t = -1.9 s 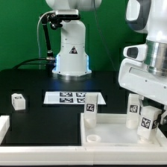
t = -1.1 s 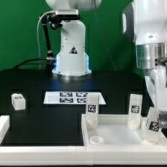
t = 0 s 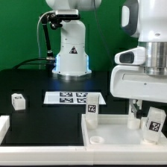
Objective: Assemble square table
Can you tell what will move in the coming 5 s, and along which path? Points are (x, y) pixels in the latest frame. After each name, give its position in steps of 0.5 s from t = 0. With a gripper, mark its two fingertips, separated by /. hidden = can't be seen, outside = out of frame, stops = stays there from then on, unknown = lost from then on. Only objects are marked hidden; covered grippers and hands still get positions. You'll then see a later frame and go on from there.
white table leg: (154, 125) (151, 126) stops
gripper: (142, 118)/outside (148, 120)/(162, 123) (151, 119)/(160, 124) (154, 120)/(157, 126) (141, 120)/(165, 128) (136, 121)/(166, 126) (144, 122)/(157, 125) (148, 122)/(151, 127) (146, 122)/(152, 126) (138, 120)/(164, 127) (136, 122)/outside

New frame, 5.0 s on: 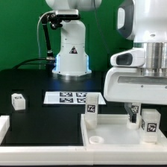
gripper: (136, 122)/outside (143, 122)/(157, 125) (144, 122)/(150, 126) (143, 121)/(149, 126) (142, 119)/outside (134, 124)/(166, 126) (142, 124)/(158, 127) (141, 124)/(151, 128) (144, 123)/(146, 128) (142, 119)/(161, 127) (138, 120)/(166, 126)

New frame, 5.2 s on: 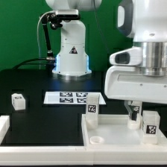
white table leg: (151, 128) (150, 128) (150, 128) (148, 128) (146, 127) stops
white square tabletop: (123, 132) (123, 132) (123, 131) (121, 129) (119, 130) stops
gripper: (137, 120)/outside (144, 121)/(159, 124) (146, 119)/(154, 124) (149, 120)/(149, 125) (147, 118)/(146, 128) (121, 104)/(123, 112) (117, 103)/(118, 111) (81, 91)/(85, 95) (67, 88)/(80, 89) (32, 91)/(53, 92) (17, 95)/(41, 96)

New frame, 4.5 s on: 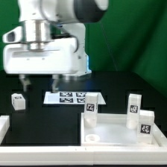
white table leg: (18, 102) (18, 102) (18, 102) (18, 102) (18, 102) (18, 102) (18, 102) (18, 102) (19, 102) (24, 99) (30, 90)
gripper: (32, 91)/(53, 92) (17, 95)/(41, 96) (22, 98)/(46, 95) (25, 100)/(48, 96) (8, 100)/(31, 96) (8, 104)/(30, 99) (6, 103)/(28, 98) (9, 104)/(30, 99) (15, 103)/(25, 100) (15, 102)/(24, 100) (29, 84)/(40, 82)

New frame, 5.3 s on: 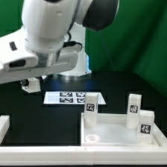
white table leg: (31, 85) (49, 83) (60, 88) (80, 94) (88, 100) (84, 105) (100, 101) (95, 103) (96, 112) (96, 119) (95, 123)
gripper: (27, 83)/(38, 81) (44, 79)/(56, 78) (55, 78)/(69, 78) (77, 88)/(91, 89) (81, 85)/(95, 86) (75, 90)/(89, 90) (92, 87)/(107, 86) (86, 85)/(100, 86) (90, 97)/(104, 98) (89, 103)/(103, 103) (88, 109)/(101, 109)

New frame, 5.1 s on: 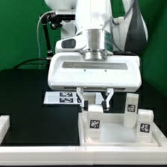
white table leg: (145, 126) (143, 124) (143, 124) (143, 124) (145, 123) (146, 123) (150, 128) (150, 126) (148, 127) stops
white table leg: (95, 124) (94, 124) (94, 124) (94, 124) (97, 125) (100, 125) (97, 126) (97, 124) (96, 127) stops
white square tabletop: (117, 130) (113, 130) (113, 130) (113, 130) (114, 130) (115, 130) (123, 132) (123, 131) (120, 132) stops
gripper: (88, 109)/(101, 109) (83, 111)/(104, 111) (78, 111)/(108, 112) (80, 114)/(111, 113) (90, 122)/(120, 119) (95, 120)/(113, 118) (100, 120)/(101, 120) (100, 118)/(100, 118) (93, 116)/(103, 115) (84, 114)/(111, 109) (81, 122)/(108, 117)

